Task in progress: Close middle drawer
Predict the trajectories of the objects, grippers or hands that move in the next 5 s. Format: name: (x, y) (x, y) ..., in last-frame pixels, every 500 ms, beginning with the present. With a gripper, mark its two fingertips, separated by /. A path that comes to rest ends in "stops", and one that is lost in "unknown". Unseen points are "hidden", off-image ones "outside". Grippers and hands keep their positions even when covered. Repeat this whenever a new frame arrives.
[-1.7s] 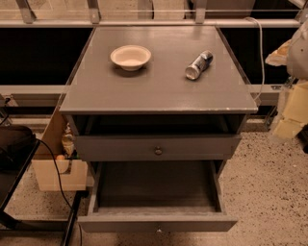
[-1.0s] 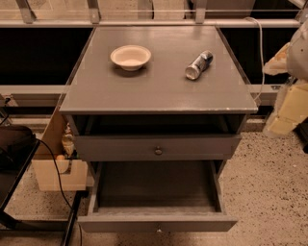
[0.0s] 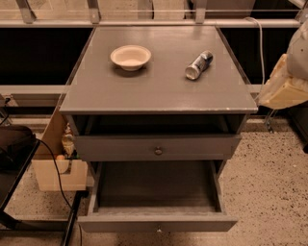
robot gripper: (258, 98)/(260, 103) (258, 104)/(259, 110) (256, 116)/(257, 122) (250, 134)/(252, 140) (246, 150)/(247, 157) (243, 165)/(243, 172) (240, 181)/(239, 187) (233, 199)/(233, 205) (229, 208)/(228, 214) (226, 215)/(225, 221) (227, 215)/(225, 221)

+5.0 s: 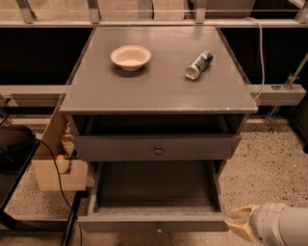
robot gripper: (227, 215)/(225, 221) (223, 217)/(221, 223) (221, 221)/(219, 226) (219, 226)/(218, 230) (218, 230)/(216, 234) (213, 235)/(212, 240) (212, 236)/(211, 241) (209, 237)/(208, 242) (208, 237)/(206, 242) (206, 235)/(204, 241) (204, 233)/(202, 239)

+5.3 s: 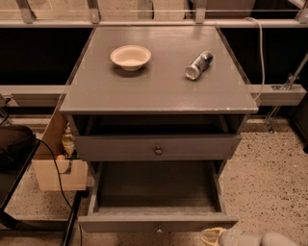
grey wooden drawer with knob: (157, 198) (157, 198) (157, 196) (157, 193) (157, 188) (157, 182) (157, 182) (157, 180) (157, 177) (157, 175) (157, 173)
robot gripper: (202, 232)/(201, 237) (199, 229)/(198, 234) (196, 225)/(195, 230) (194, 220)/(193, 224) (190, 212)/(189, 216) (183, 200)/(182, 204) (182, 198)/(181, 202) (183, 195)/(182, 199) (183, 192)/(182, 195) (182, 189)/(181, 192) (180, 186)/(179, 190)

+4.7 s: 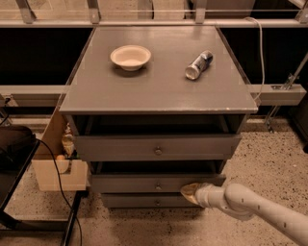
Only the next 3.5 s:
robot gripper: (182, 188)/(181, 192) (179, 185)/(178, 189) (179, 187)/(178, 191) (179, 191)/(178, 194) (180, 195)/(179, 198) (182, 197)/(182, 201) (185, 199)/(184, 203) (186, 200)/(186, 204)

